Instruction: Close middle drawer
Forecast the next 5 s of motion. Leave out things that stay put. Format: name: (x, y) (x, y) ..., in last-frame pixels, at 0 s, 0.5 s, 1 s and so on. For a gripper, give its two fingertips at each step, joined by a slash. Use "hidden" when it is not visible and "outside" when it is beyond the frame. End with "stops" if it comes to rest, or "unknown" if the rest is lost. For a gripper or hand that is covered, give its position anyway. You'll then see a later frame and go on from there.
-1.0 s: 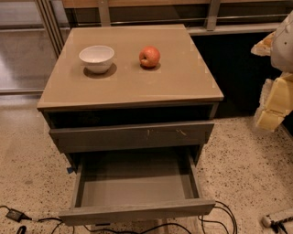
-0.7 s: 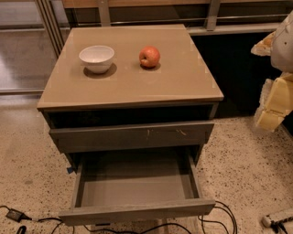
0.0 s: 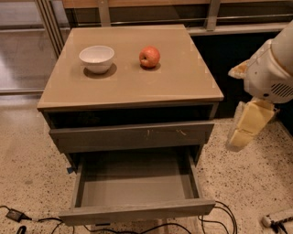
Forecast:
robot gripper: (229, 73)/(231, 148) (204, 111)/(201, 154) (202, 146)/(200, 161) (207, 165)/(207, 169) (206, 170)/(207, 176) (202, 181)/(203, 187) (192, 194)/(192, 199) (181, 208)/(182, 212) (178, 213)/(178, 217) (171, 217)/(171, 221) (164, 221)/(164, 225)

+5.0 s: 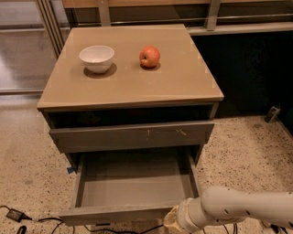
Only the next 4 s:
gray wooden drawer: (136, 185) (136, 185) (136, 185) (136, 185) (136, 178) (135, 168) (135, 164) (134, 160) (134, 159)
robot gripper: (164, 221)/(164, 225) (164, 222)/(164, 226) (163, 223)/(164, 227) (164, 215)/(161, 232) (161, 204)/(157, 224) (157, 191)/(152, 211) (152, 185)/(152, 188) (153, 181)/(152, 186) (153, 177)/(151, 191)

